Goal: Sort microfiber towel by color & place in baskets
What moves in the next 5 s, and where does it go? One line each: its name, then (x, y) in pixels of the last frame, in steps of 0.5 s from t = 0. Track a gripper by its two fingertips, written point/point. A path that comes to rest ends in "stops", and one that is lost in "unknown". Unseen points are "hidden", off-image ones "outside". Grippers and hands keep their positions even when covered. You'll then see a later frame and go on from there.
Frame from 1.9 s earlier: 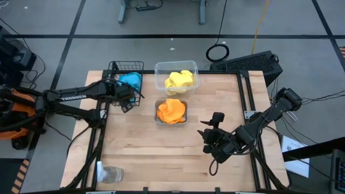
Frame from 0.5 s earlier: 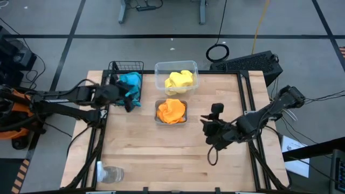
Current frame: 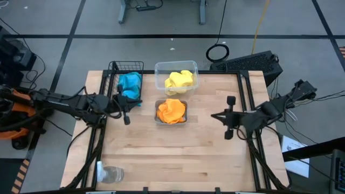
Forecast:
robot's left gripper: (142, 101)/(142, 101) (147, 109)/(147, 109) (147, 116)/(147, 117) (146, 118)/(146, 118) (144, 120)/(144, 121) (142, 116)/(142, 116) (140, 113)/(140, 113) (136, 111)/(136, 111) (135, 112)/(135, 112) (135, 113)/(135, 114) (135, 115)/(135, 115)

